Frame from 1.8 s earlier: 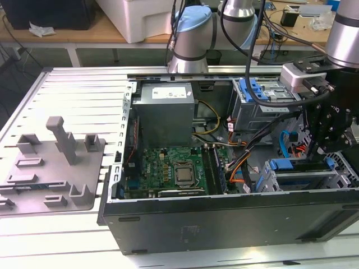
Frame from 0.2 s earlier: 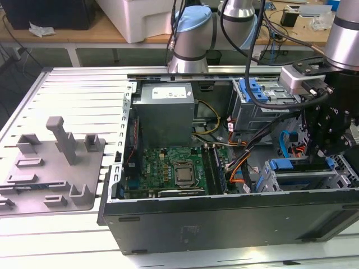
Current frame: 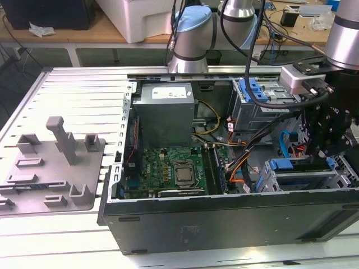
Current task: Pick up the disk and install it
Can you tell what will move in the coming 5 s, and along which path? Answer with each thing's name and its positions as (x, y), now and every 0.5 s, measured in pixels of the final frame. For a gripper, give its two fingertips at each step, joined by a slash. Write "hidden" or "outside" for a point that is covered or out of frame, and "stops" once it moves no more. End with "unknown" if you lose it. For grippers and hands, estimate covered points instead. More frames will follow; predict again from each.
gripper: (311, 153)/(318, 161) (313, 151)/(319, 159) (314, 145)/(320, 153) (311, 138)/(318, 146) (309, 132)/(315, 139) (306, 129)/(313, 136) (307, 129)/(313, 136) (307, 129)/(313, 136) (306, 128)/(313, 135) (305, 126)/(311, 133) (304, 127)/(309, 134)

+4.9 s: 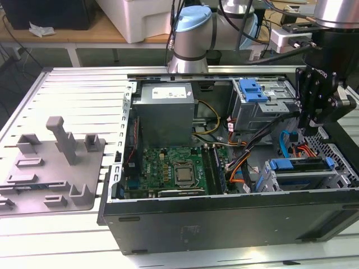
gripper: (304, 126)/(310, 133) (303, 129)/(309, 136) (305, 132)/(311, 138) (306, 132)/(311, 138) (303, 129)/(308, 135) (298, 129)/(303, 135) (296, 130)/(301, 136) (294, 131)/(299, 138) (294, 132)/(299, 138) (292, 131)/(297, 138) (291, 130)/(295, 136)

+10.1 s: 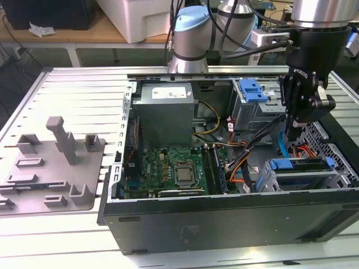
blue SATA cable with black connector: (284, 141) (285, 142) (286, 143) (287, 143) (288, 143) (289, 144) stops
gripper: (292, 133)/(293, 135) (293, 134)/(295, 136) (295, 137)/(296, 139) (299, 138)/(301, 140) (301, 139)/(303, 141) (303, 142)/(305, 144) (304, 145)/(306, 147) stops

